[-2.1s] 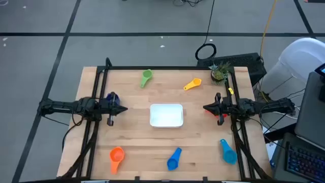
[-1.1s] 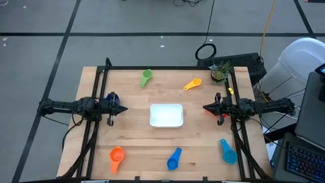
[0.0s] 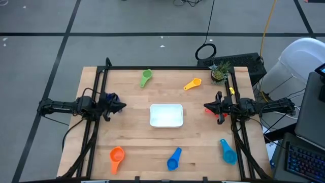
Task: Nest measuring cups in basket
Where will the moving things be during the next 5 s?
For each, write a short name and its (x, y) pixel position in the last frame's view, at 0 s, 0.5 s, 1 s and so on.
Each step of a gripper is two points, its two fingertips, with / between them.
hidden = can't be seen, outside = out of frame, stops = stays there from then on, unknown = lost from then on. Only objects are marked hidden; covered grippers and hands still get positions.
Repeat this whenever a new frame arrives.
robot's left gripper: (127, 105)/(127, 105) (123, 97)/(123, 98) (119, 82)/(119, 82) (114, 77)/(114, 77) (117, 87)/(118, 87) (120, 104)/(122, 108) (116, 116)/(118, 120) (117, 138)/(119, 142) (114, 146)/(115, 151) (115, 149)/(117, 153) (116, 147)/(118, 151)
robot's right gripper: (203, 107)/(203, 107) (203, 107)/(203, 107) (210, 89)/(211, 87) (206, 74)/(208, 71) (196, 99)/(197, 95) (195, 98)/(195, 95) (194, 99)/(194, 96) (194, 99)/(194, 95) (191, 97)/(191, 93) stops

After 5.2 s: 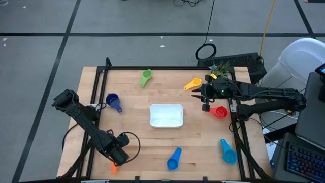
orange measuring cup: (117, 159) (117, 159) (117, 160) (117, 161) (118, 155) (121, 141) (124, 126) (122, 115) (118, 105) (115, 102) (114, 102)
robot's left gripper: (116, 147)/(118, 151) (114, 149)/(115, 154) (112, 149)/(114, 153) (113, 148)/(115, 153) (113, 146)/(114, 148) (121, 136)/(121, 136) (122, 116)/(122, 117) (112, 105)/(112, 105) (107, 97)/(107, 97) stops

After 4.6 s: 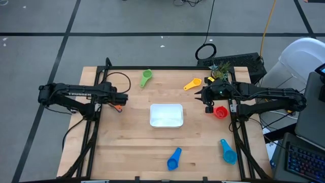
orange measuring cup: (115, 102) (114, 102) (114, 103) (113, 105) (113, 103) (113, 102) (114, 105) (119, 109) (125, 110) (129, 111) (129, 111)
dark blue measuring cup: (114, 102) (114, 102) (113, 104) (112, 106) (111, 105) (110, 104) (111, 107) (116, 109) (122, 112) (125, 115) (125, 115)
robot's left gripper: (103, 95)/(103, 95) (104, 97)/(105, 97) (105, 100)/(105, 100) (104, 99)/(107, 100) (103, 94)/(106, 95) (106, 95)/(109, 96) (109, 105)/(112, 106) (120, 110)/(122, 111) (124, 115)/(124, 115) (130, 110)/(130, 110) (131, 105)/(131, 105)

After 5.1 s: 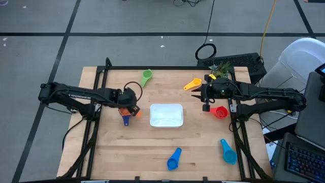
robot's left gripper: (134, 102)/(134, 102) (139, 103)/(139, 103) (138, 108)/(138, 108) (136, 109)/(136, 109) (115, 110)/(116, 111) (111, 121)/(111, 121) (113, 124)/(114, 124) (103, 118)/(103, 118) (117, 119)/(117, 119) (115, 118)/(116, 118) (120, 119)/(120, 119)

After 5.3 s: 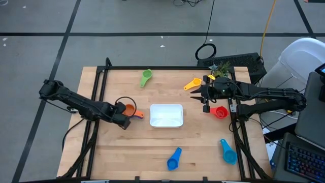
red measuring cup: (217, 112) (217, 112) (217, 112) (217, 112) (217, 112) (217, 112) (217, 112) (217, 112) (210, 109) (202, 106) (192, 106)
robot's left gripper: (121, 117)/(121, 117) (127, 110)/(127, 111) (127, 109)/(129, 116) (127, 110)/(129, 117) (126, 112)/(128, 117) (127, 112)/(128, 117) (127, 112)/(128, 117) (129, 111)/(130, 117) (134, 108)/(135, 114) (134, 106)/(135, 111) (145, 100)/(146, 106)
robot's right gripper: (190, 96)/(190, 93) (190, 96)/(190, 93) (190, 97)/(191, 93) (191, 94)/(192, 91) (207, 89)/(209, 86) (215, 99)/(217, 97) (221, 111)/(223, 110) (219, 117)/(222, 114) (219, 117)/(221, 114) (214, 112)/(214, 112) (189, 109)/(189, 109)

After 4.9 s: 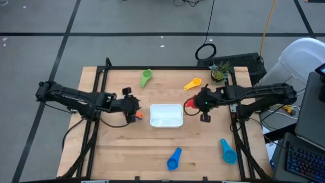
red measuring cup: (194, 104) (183, 115) (177, 120) (175, 121) (173, 122) (169, 121) (159, 113) (148, 104) (138, 103) (129, 104) (127, 106)
robot's left gripper: (141, 101)/(142, 107) (153, 109)/(151, 117) (164, 117)/(162, 122) (171, 118)/(170, 124) (171, 120)/(171, 120) (168, 116)/(168, 116) (164, 115)/(164, 115) (151, 103)/(151, 103) (144, 103)/(144, 103) (135, 102)/(135, 103) (131, 103)/(131, 103)
robot's right gripper: (194, 108)/(194, 108) (184, 120)/(184, 120) (180, 124)/(180, 124) (177, 125)/(177, 125) (177, 127)/(177, 127) (176, 125)/(175, 121) (177, 121)/(175, 113) (185, 111)/(185, 104) (196, 101)/(197, 94) (200, 97)/(203, 90) (202, 96)/(205, 89)

